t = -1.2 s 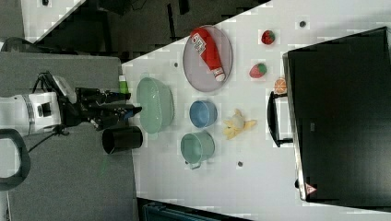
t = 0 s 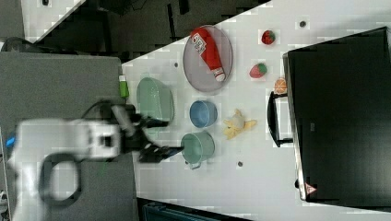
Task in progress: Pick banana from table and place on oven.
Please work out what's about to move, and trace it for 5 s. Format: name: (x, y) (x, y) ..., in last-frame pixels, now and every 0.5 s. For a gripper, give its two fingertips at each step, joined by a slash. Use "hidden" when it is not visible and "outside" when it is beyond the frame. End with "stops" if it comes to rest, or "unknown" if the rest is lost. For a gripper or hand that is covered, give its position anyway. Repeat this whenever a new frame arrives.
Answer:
black robot gripper: (169, 123)/(184, 148) (197, 121)/(212, 142) (217, 121)/(230, 138) (223, 122)/(233, 135) (229, 124)/(235, 132) (224, 121)/(228, 127) (199, 112)/(205, 119) (183, 104)/(190, 112) (229, 108)/(239, 122) (276, 112)/(288, 132) (279, 109)/(293, 133)

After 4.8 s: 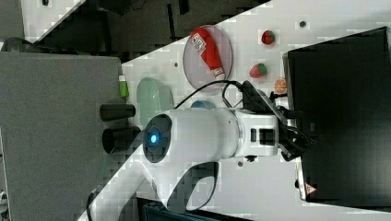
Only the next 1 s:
black robot gripper: (304, 114)/(318, 138) (232, 105)/(245, 128) (153, 99)/(164, 119)

